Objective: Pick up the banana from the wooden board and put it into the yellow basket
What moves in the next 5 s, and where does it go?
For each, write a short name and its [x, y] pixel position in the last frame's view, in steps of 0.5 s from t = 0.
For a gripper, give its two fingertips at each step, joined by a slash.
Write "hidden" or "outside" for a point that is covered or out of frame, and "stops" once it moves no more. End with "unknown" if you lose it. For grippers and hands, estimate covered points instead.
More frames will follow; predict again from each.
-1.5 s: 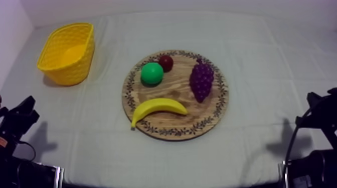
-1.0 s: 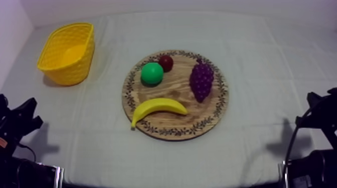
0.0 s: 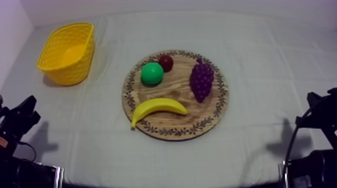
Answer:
robot's left gripper: [34, 99]/[34, 99] [27, 87]/[27, 87] [21, 31]/[21, 31] outside [122, 54]/[122, 54] [124, 82]/[124, 83] [116, 67]/[131, 100] [124, 78]/[140, 108] [139, 90]/[153, 117] [149, 97]/[163, 120] [152, 104]/[161, 117]

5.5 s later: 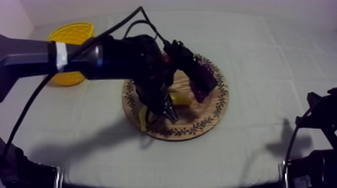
yellow banana: [160, 103] [146, 41] [96, 12] [71, 23] [67, 41] [67, 52] [69, 58] stops
robot's left gripper: [152, 99]/[160, 109] [136, 42]/[146, 52] [86, 12]/[97, 18] [60, 28]/[71, 30] [62, 46]/[72, 47] [63, 51]/[75, 52] [59, 48]/[69, 50] [50, 58]/[50, 58] [35, 92]/[35, 92] [33, 102]/[33, 102] [30, 99]/[30, 99]

